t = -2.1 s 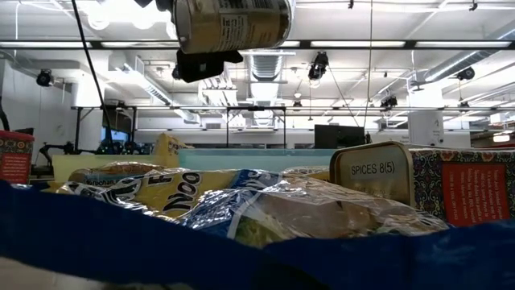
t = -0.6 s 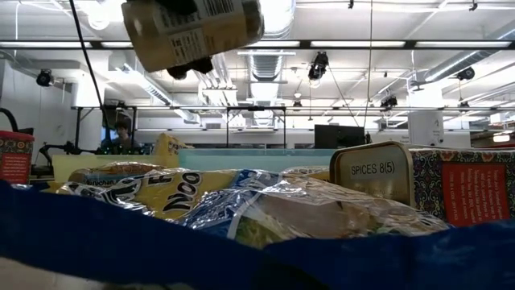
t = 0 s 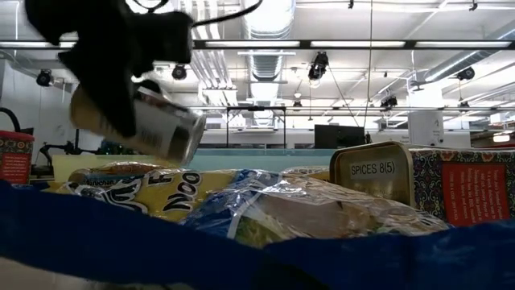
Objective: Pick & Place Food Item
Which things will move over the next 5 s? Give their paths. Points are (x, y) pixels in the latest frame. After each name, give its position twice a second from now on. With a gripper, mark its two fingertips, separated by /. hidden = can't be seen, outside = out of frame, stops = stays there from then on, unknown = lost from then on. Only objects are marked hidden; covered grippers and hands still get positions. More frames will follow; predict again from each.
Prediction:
glass spice jar: (137, 122) (127, 156) (126, 169) (127, 171) (132, 168) (129, 169) (124, 171) stops
robot's left gripper: (149, 151)/(132, 138) (139, 187)/(125, 185) (144, 201)/(133, 199) (145, 200)/(134, 199) (149, 196)/(142, 191) (143, 200)/(134, 193) (138, 205)/(129, 191) (120, 204)/(105, 180) (103, 182)/(83, 168) (90, 198)/(67, 193) (99, 178)/(70, 166)

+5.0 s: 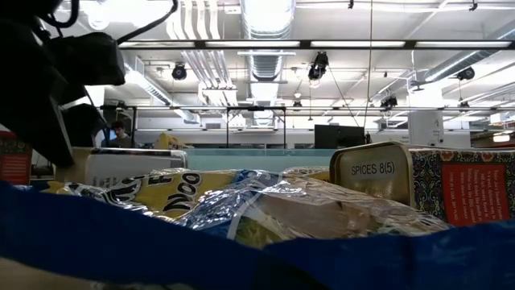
glass spice jar: (121, 172) (121, 172) (121, 172) (121, 172) (121, 172) (121, 171) (121, 171) (151, 141) (190, 104) (228, 68) (236, 71)
robot's left gripper: (99, 178)/(70, 166) (100, 185)/(66, 174) (100, 187)/(63, 173) (109, 177)/(77, 162) (105, 200)/(62, 191) (101, 205)/(53, 197) (97, 207)/(60, 202) (135, 145)/(122, 107) (170, 118)/(163, 72) (191, 103)/(191, 51) (207, 101)/(210, 52)

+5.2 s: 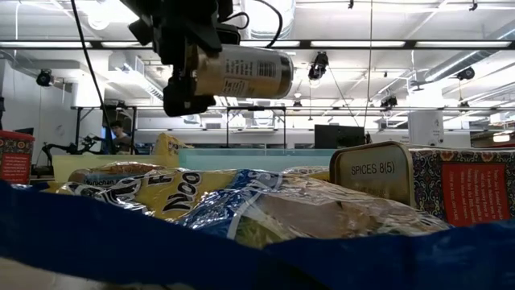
glass spice jar: (239, 72) (242, 70) (246, 69) (250, 65) (252, 61) (254, 57) (254, 54) (256, 50) (261, 31) (280, 9) hidden
robot's left gripper: (211, 101)/(216, 54) (217, 100)/(221, 53) (217, 98)/(222, 51) (222, 96)/(227, 49) (227, 91)/(233, 43) (232, 86)/(236, 38) (231, 80)/(233, 28) (229, 78)/(230, 25) (230, 60)/outside (229, 22)/outside (221, 14)/outside
robot's right gripper: outside outside (296, 13)/outside (288, 16)/outside (275, 56)/(269, 12) (269, 78)/(262, 35) (266, 91)/(259, 52) (267, 86)/(261, 53) (269, 75)/(272, 47) (266, 29)/(285, 29) outside

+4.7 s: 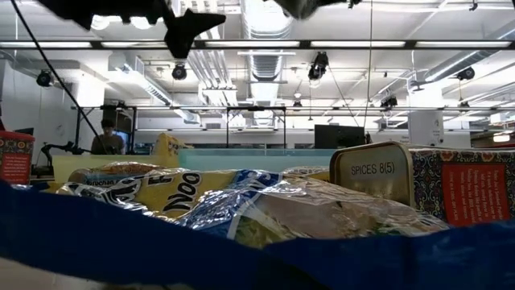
glass spice jar: (291, 2) hidden hidden hidden hidden hidden hidden hidden hidden hidden (148, 18)
robot's left gripper: (225, 18)/outside (221, 9)/outside (221, 7)/outside outside outside outside outside outside outside (195, 34)/outside (186, 35)/outside
robot's right gripper: outside/(284, 12) outside outside outside outside outside outside outside outside/(221, 2) outside/(228, 33) outside/(220, 7)

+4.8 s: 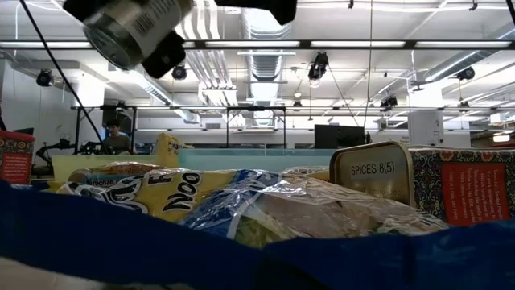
glass spice jar: (142, 21) (156, 14) (184, 10) (183, 4) (188, 2) (189, 0) (188, 0) (188, 0) (185, 0) (187, 0) (193, 1)
robot's left gripper: (181, 43)/outside (194, 31)/outside (223, 31)/outside (226, 15)/outside (231, 7)/outside (230, 3)/outside (229, 6)/outside (228, 9)/outside (221, 7)/outside stops
robot's right gripper: outside/(218, 0) outside/(217, 8) outside/(217, 2) outside outside/(218, 3) outside outside outside outside stops

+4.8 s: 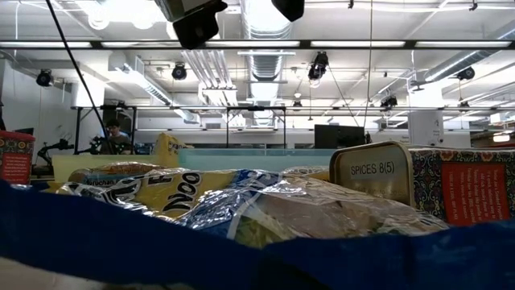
glass spice jar: (188, 0) (201, 2) (214, 3) (280, 35) (346, 68) (392, 105) (401, 143) (404, 155) stops
robot's left gripper: (223, 5)/outside (220, 11)/outside (198, 5)/outside outside (209, 43)/(198, 0) (207, 48)/(198, 7) (206, 50)/(197, 10) stops
robot's right gripper: outside outside outside/(243, 5) (292, 22)/(305, 46) (363, 50)/(379, 60) (386, 91)/(404, 96) (395, 133)/(413, 135) (390, 138)/(408, 141) (387, 144)/(411, 149) (384, 134)/(406, 138) (381, 92)/(401, 97)

